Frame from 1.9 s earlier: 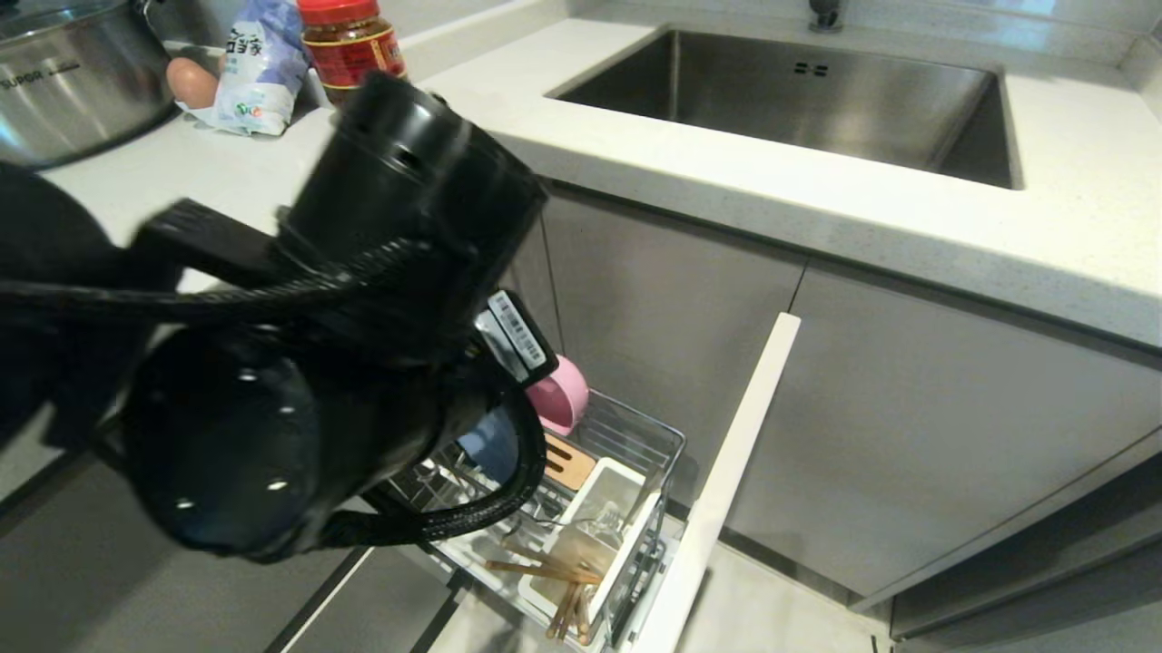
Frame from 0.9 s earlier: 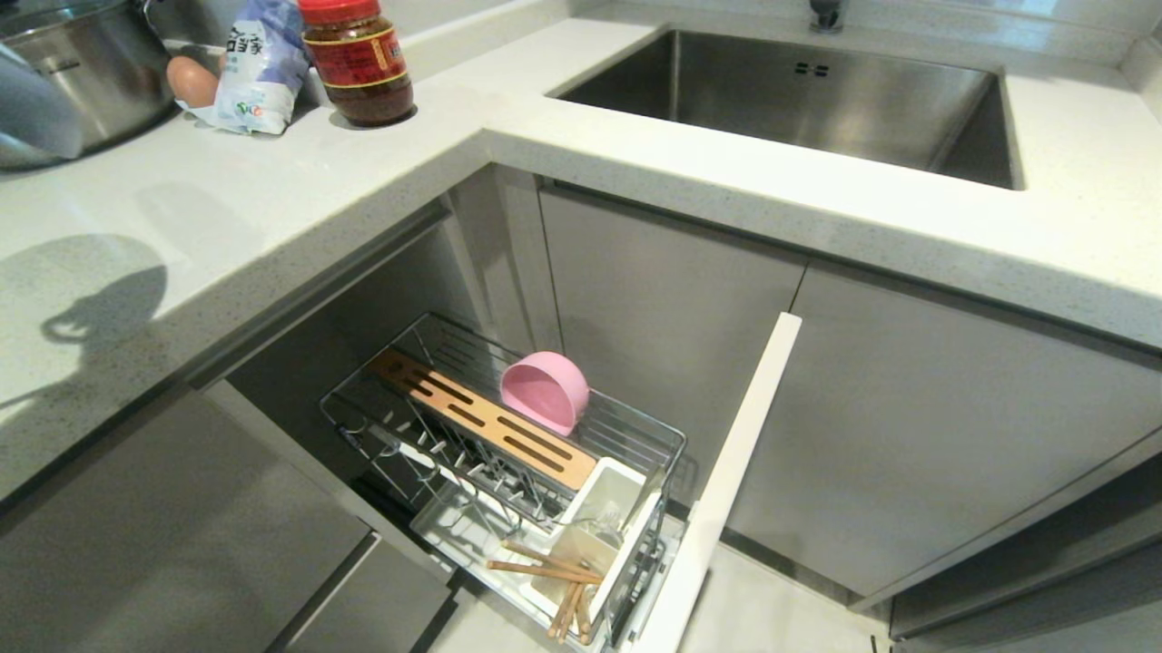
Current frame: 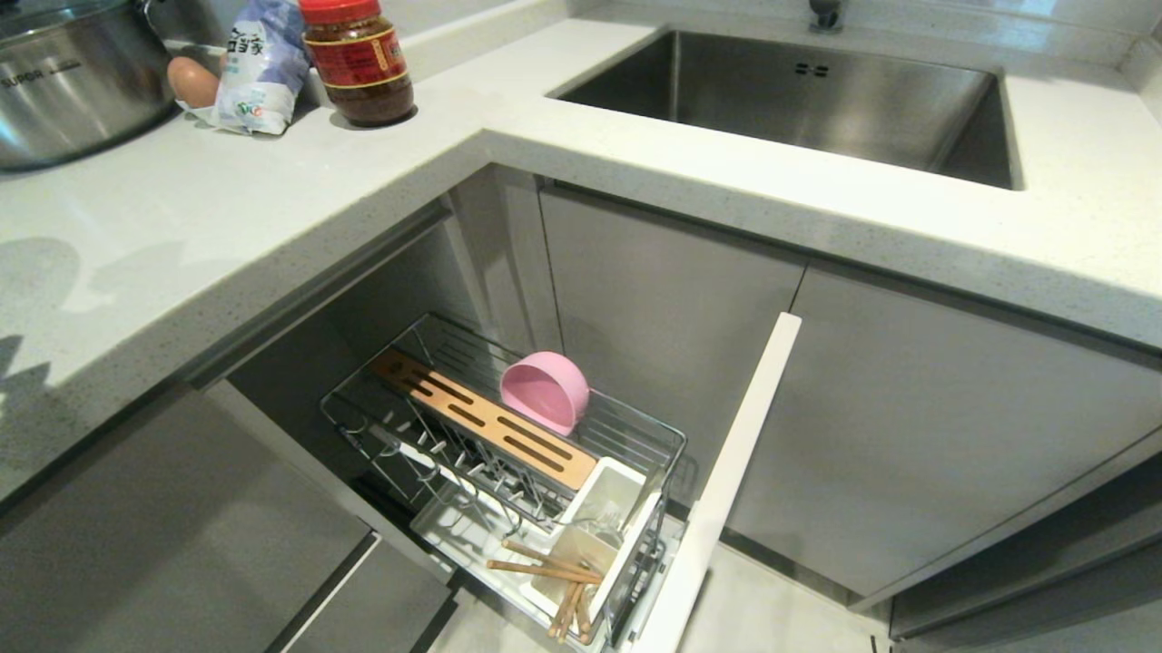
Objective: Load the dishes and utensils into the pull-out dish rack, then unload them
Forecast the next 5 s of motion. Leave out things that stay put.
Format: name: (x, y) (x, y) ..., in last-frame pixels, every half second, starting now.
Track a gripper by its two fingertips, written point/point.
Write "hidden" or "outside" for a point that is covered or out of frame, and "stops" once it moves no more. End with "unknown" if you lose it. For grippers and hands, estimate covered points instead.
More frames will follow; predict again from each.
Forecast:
blue plate: hidden hidden (11, 258) (25, 255) (37, 250) stops
robot's left gripper: outside outside outside (2, 266)/(23, 275) outside/(55, 287) outside/(90, 293) outside/(79, 246) outside outside (170, 39)/(171, 36) (430, 224)/(431, 222)

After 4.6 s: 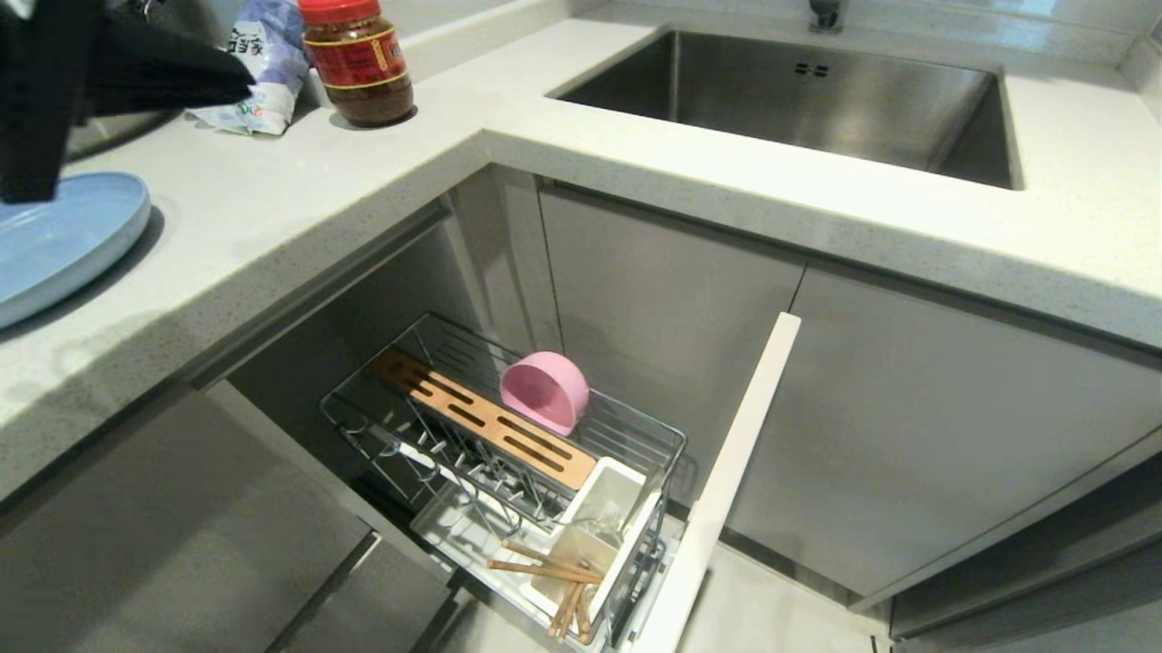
pink bowl: (545, 392) (545, 392) (545, 392) (545, 392) (545, 392) (547, 391) (549, 390) (552, 390) (548, 385) (536, 375) (519, 356)
robot's left gripper: (242, 79)/(244, 76) (456, 250)/(458, 249) (529, 318)/(531, 317) (542, 367)/(543, 366) (529, 383)/(566, 364) (539, 390)/(597, 360) (537, 392)/(602, 360) (549, 389)/(593, 368) (570, 381)/(577, 377) (572, 362)/(578, 359) (567, 335)/(569, 334)

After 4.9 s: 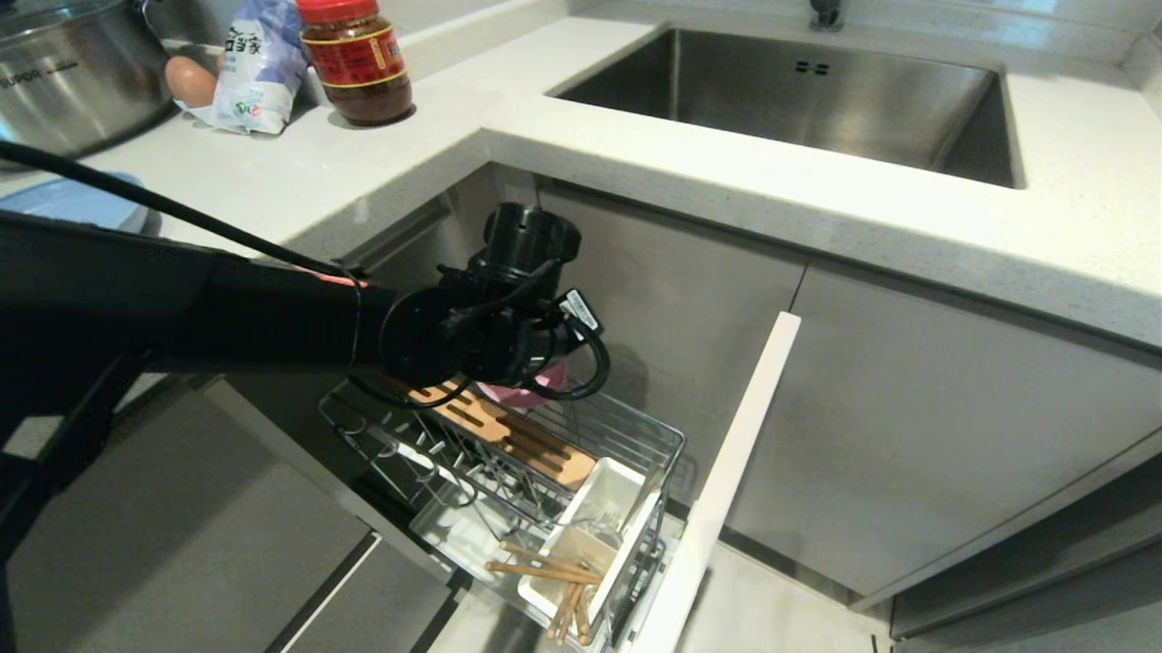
pink bowl: (521, 363) (507, 314) (383, 178) (65, 51) hidden hidden hidden hidden hidden hidden (0, 250)
robot's left gripper: (568, 339)/(570, 338) (560, 285)/(562, 283) (439, 114)/(441, 111) outside outside outside outside outside outside outside outside

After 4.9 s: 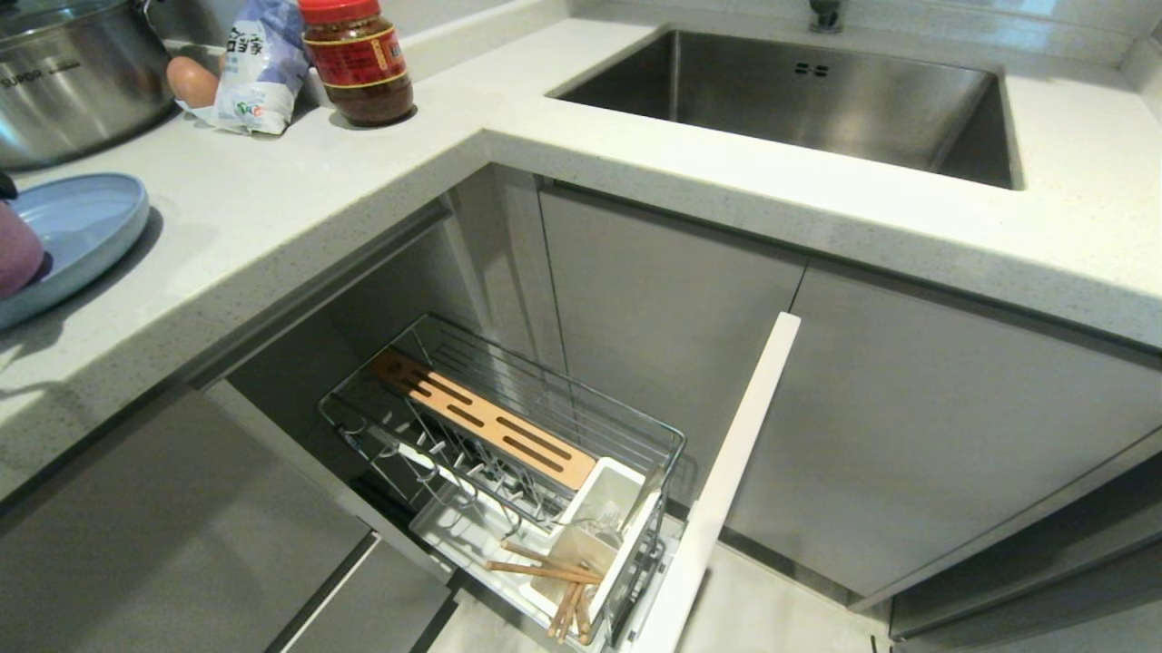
robot's left gripper: outside outside outside (277, 80)/(279, 79) (484, 335)/(486, 334) (530, 413)/(532, 412) (540, 470)/(548, 465) (538, 506)/(600, 466) (531, 517)/(612, 463) (525, 530)/(615, 472) (539, 551)/(631, 489)

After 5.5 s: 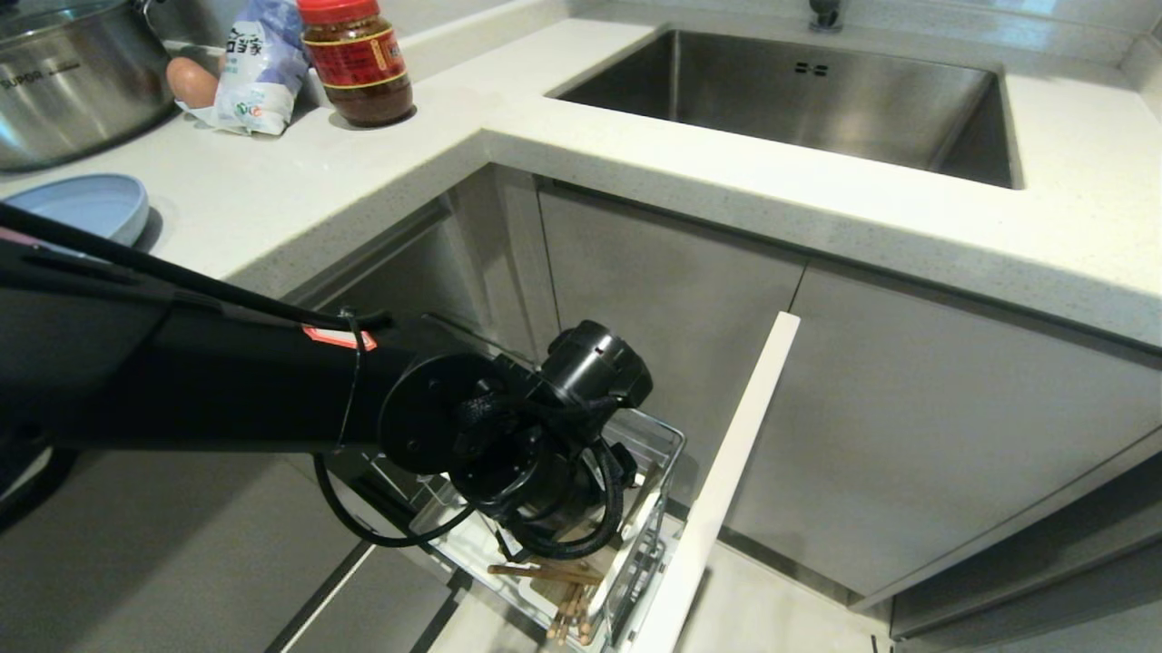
metal fork: hidden hidden hidden hidden hidden (577, 524) (557, 513) (551, 501) (521, 479) (467, 407) (339, 260)
robot's left gripper: (540, 545)/(626, 484) (538, 546)/(624, 485) (552, 537)/(609, 498) (577, 516)/(580, 514) (576, 513)/(579, 511) (544, 519)/(548, 517) (534, 501)/(538, 500) (535, 493)/(539, 491) (497, 474)/(502, 472) (439, 415)/(444, 413) (302, 267)/(307, 263)

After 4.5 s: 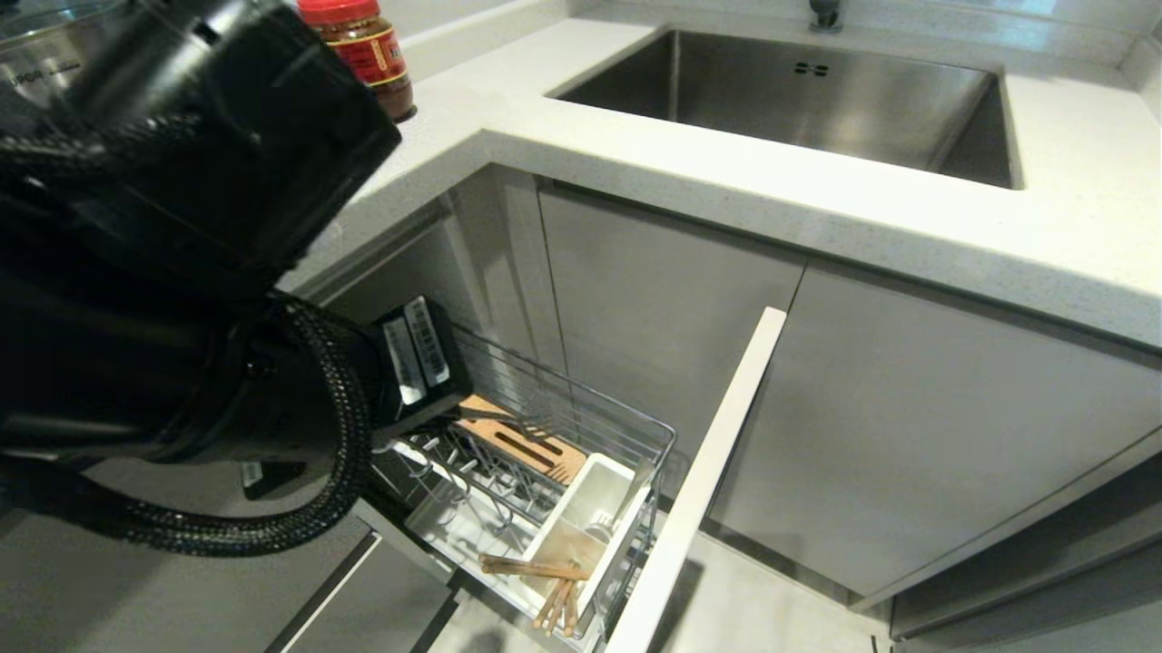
pink bowl: hidden hidden (0, 250) (0, 250) (0, 250) (2, 248) (10, 243) (17, 237) stops
metal fork: (476, 417) (347, 270) (209, 131) hidden hidden hidden hidden hidden hidden hidden hidden
robot's left gripper: (444, 421)/(449, 419) (315, 279)/(320, 275) (68, 114)/(74, 109) outside outside outside outside outside outside outside outside

